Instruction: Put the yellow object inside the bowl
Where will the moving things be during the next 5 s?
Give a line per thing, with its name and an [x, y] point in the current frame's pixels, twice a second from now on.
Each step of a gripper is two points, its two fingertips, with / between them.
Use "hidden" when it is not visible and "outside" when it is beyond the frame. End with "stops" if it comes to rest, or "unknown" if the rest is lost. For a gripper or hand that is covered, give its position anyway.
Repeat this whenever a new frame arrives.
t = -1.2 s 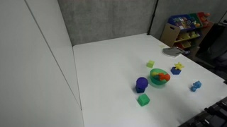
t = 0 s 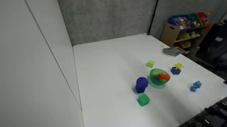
gripper: [219, 44]/[215, 48] [209, 44]/[200, 48] [200, 51]/[190, 54] [196, 55]/[185, 58] [196, 59]/[185, 61] [195, 59]/[184, 61] [192, 61]/[181, 63] [187, 63]/[177, 64] [185, 65]/[175, 66] [182, 66]/[174, 67] [179, 64]/[174, 65]

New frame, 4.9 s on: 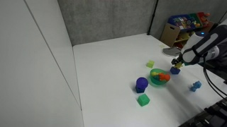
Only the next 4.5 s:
yellow star toy: [178, 65] [173, 65] [167, 66] [162, 66] [159, 68] [157, 70] stops
gripper: [180, 65]/[175, 66] [174, 61]/[170, 62] [166, 61]/[161, 63] [163, 66]/[159, 67] [163, 69]/[159, 71] [166, 65]/[157, 68] [172, 61]/[162, 63] [183, 49]/[173, 51] [199, 35]/[189, 37] [220, 19]/[209, 21]

